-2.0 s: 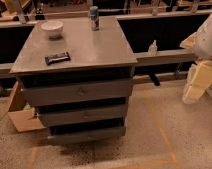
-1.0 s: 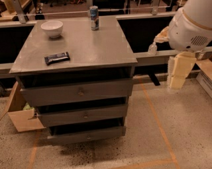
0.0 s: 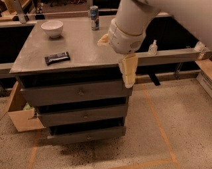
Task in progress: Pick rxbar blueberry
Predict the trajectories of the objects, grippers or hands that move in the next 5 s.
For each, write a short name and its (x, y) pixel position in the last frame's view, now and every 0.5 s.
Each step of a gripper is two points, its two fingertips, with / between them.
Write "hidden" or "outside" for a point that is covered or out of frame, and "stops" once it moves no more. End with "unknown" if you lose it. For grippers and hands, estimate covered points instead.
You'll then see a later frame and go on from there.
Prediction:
robot gripper: (98, 44)/(129, 86) (90, 41)/(120, 82) (88, 38)/(118, 76) (89, 33)/(116, 68) (88, 25)/(110, 58) (82, 27)/(100, 58) (75, 31)/(90, 60) (67, 35)/(82, 62) (59, 38)/(74, 64) (54, 41)/(69, 66) (55, 44)/(69, 68)

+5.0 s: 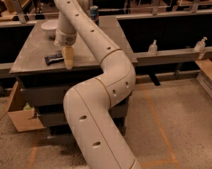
blue rxbar snack bar: (58, 58) (58, 58) (58, 58) (58, 58) (58, 58) (58, 59) (58, 60) (58, 61) (58, 64) (59, 66) (59, 66)
robot gripper: (55, 44)/(69, 68) (56, 49)/(68, 69) (56, 51)/(68, 70) (56, 51)/(67, 70) (56, 51)/(67, 69) (56, 53)/(67, 69) (57, 54)/(66, 68) (57, 56)/(66, 68) (59, 58)/(66, 68) (60, 60)/(66, 68) (60, 60)/(66, 68)

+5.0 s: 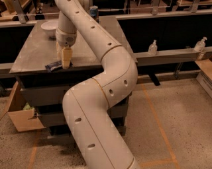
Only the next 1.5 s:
blue rxbar snack bar: (59, 66) (59, 66) (56, 57) (53, 48)
robot gripper: (60, 60)/(66, 68) (60, 60)/(66, 68) (57, 51)/(63, 58) (55, 41)/(60, 49)

